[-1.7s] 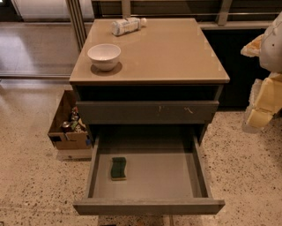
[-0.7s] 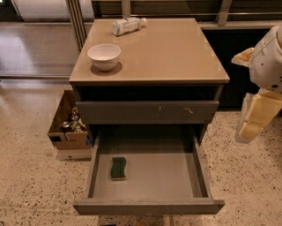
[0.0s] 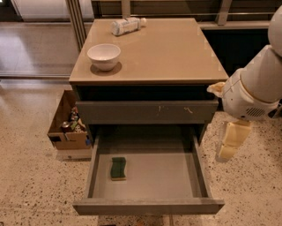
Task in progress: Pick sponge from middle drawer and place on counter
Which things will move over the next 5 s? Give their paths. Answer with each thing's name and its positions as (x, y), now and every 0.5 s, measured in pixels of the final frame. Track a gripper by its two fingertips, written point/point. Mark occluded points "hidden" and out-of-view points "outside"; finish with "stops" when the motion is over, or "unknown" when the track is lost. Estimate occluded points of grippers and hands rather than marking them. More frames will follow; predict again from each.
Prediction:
robot gripper with yellow fingers: (208, 90)/(222, 160) (202, 103)/(214, 166) (198, 112)/(208, 171) (194, 119)/(203, 174) (187, 122)/(196, 175) (180, 125)/(189, 177) (173, 128)/(182, 177) (164, 131)/(173, 177) (149, 134)/(160, 175) (141, 136)/(153, 175) (133, 137)/(146, 176)

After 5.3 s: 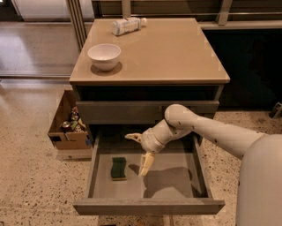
robot gripper with yellow fingers: (126, 137)/(141, 177) (117, 141)/(135, 181) (113, 148)/(131, 185) (111, 149)/(129, 186) (109, 151)/(127, 187) (106, 153)/(126, 187) (102, 155)/(126, 185) (101, 157)/(128, 183) (106, 154)/(132, 181) (109, 153)/(133, 180) (109, 153)/(134, 180)

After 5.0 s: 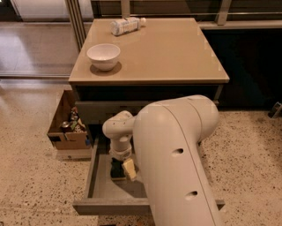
robot gripper with yellow fingers: (109, 153)/(134, 180) (106, 154)/(131, 182) (101, 157)/(127, 182) (100, 158)/(125, 183) (102, 160)/(128, 185) (105, 160)/(130, 186) (109, 160)/(133, 187) (110, 161)/(133, 190) (110, 161)/(131, 189) (111, 164)/(126, 185) (111, 166)/(123, 183)

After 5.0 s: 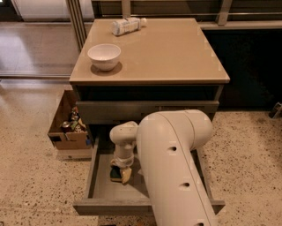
green and yellow sponge: (117, 172) (117, 172) (119, 172) (123, 171) (127, 168) (129, 164) (131, 161) (139, 157) (147, 153) (155, 149) (167, 145)
robot gripper with yellow fingers: (111, 166)/(123, 183) (111, 167)/(122, 182) (114, 167)/(125, 180) (119, 165)/(129, 178) (123, 162)/(133, 176) (125, 159)/(135, 172) (127, 156)/(137, 169) (135, 152)/(146, 166) (142, 148)/(154, 162) (150, 144)/(162, 159) (160, 140)/(174, 156)

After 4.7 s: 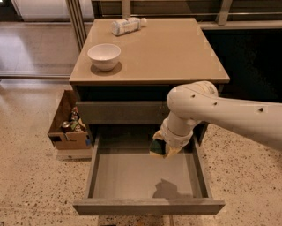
green and yellow sponge: (158, 147) (171, 144) (181, 137) (187, 130) (187, 119) (186, 104) (181, 89) (177, 80) (179, 71) (178, 69) (178, 67)
robot gripper with yellow fingers: (152, 142)/(165, 158) (164, 138)/(178, 155) (173, 131)/(189, 148) (179, 124)/(195, 141) (179, 113)/(196, 130) (177, 99)/(194, 115) (171, 85)/(187, 99) (168, 77)/(184, 90) (170, 67)/(186, 81) (169, 65)/(186, 78) (168, 64)/(185, 76)

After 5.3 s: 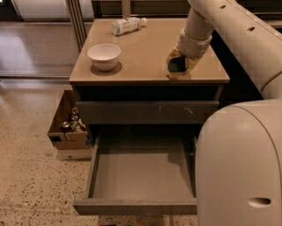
green and yellow sponge: (177, 66) (184, 64) (184, 64) (183, 65) (180, 66) (180, 66) (180, 66) (182, 66) (185, 67) (187, 67) (188, 68)
robot gripper with yellow fingers: (167, 63)/(185, 75) (173, 59)/(190, 72) (174, 60)/(191, 72) (172, 62)/(189, 73) (170, 62)/(186, 74) (170, 62)/(186, 74) (170, 62)/(186, 74) (169, 59)/(190, 75) (165, 50)/(200, 78) (165, 49)/(202, 78) (165, 48)/(204, 79)

